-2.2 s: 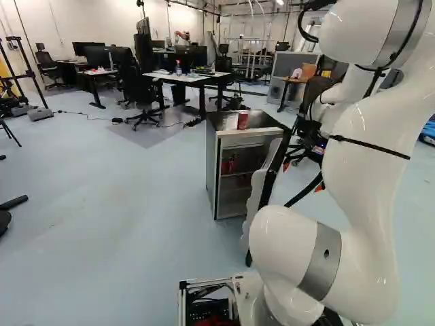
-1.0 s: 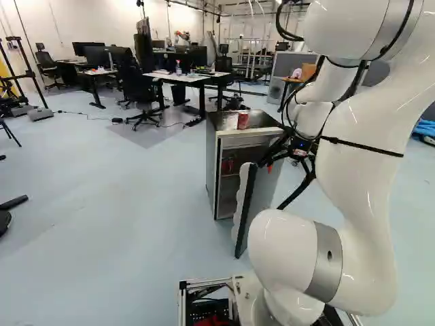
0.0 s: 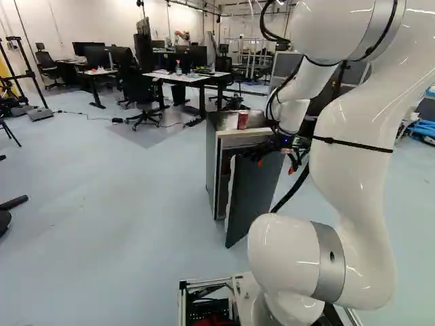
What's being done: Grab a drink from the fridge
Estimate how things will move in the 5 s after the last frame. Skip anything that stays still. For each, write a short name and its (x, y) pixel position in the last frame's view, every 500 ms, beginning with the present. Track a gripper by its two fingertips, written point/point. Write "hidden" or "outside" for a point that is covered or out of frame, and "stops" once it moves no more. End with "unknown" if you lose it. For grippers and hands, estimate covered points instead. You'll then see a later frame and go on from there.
black mini fridge door: (254, 187) (252, 185) (251, 183) (250, 181) (250, 179) stops
robot's right gripper: (260, 167)/(287, 174) (255, 163)/(282, 167) (251, 159)/(277, 162) (247, 156)/(272, 157) (242, 152)/(267, 151) (239, 150)/(263, 148) (238, 149)/(262, 148) (238, 147)/(261, 146) (237, 145)/(260, 144) (238, 148)/(262, 147) (236, 144)/(261, 142)

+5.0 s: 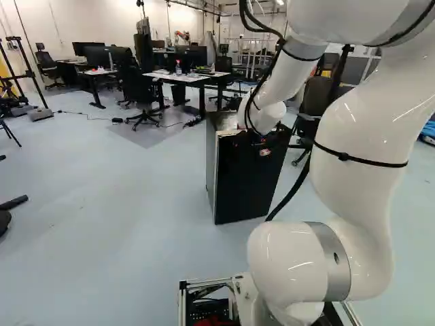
robot's right gripper: (236, 144)/(261, 142) (230, 134)/(255, 132) (229, 122)/(253, 121) (228, 115)/(253, 115) (228, 116)/(252, 115) (230, 119)/(253, 119) (231, 118)/(253, 118) (237, 117)/(246, 117) (238, 113)/(246, 113) stops

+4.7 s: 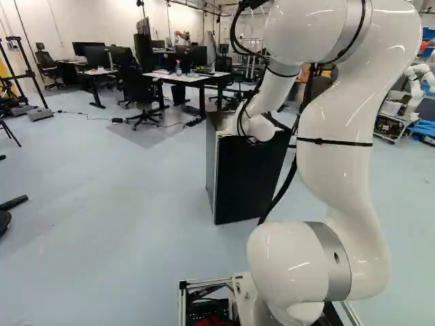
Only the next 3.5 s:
red drink can: hidden hidden hidden (239, 130) (240, 139) (241, 147) (241, 150) (241, 151)
robot's right gripper: (238, 109)/(247, 109) (237, 111)/(246, 111) (236, 114)/(245, 114) (234, 123)/(244, 123) (233, 134)/(244, 134) (233, 143)/(244, 143) (233, 147)/(244, 146) (233, 147)/(244, 147)

